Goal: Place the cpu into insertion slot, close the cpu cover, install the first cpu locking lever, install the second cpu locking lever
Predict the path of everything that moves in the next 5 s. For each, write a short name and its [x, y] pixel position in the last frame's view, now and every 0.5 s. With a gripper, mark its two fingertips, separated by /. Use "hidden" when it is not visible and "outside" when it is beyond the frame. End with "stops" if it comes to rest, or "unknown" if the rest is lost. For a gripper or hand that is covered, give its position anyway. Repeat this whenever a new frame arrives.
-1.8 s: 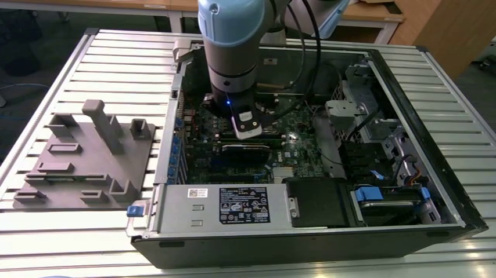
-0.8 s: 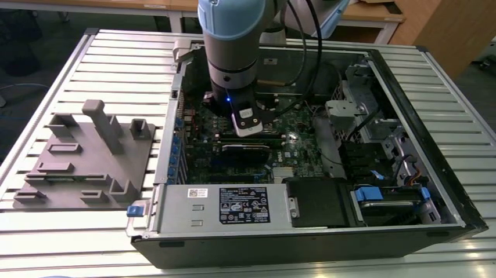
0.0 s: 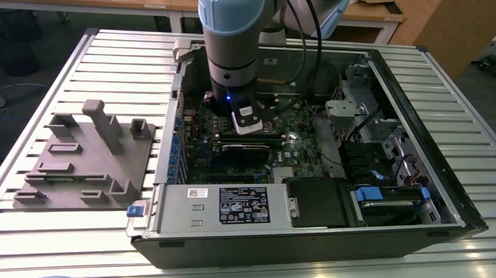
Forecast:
gripper: [235, 127]/[235, 127] [236, 126]/[236, 126] [241, 124]/[241, 124] [245, 122]/[245, 122] [248, 120]/[248, 120] [253, 120]/[253, 120] stops

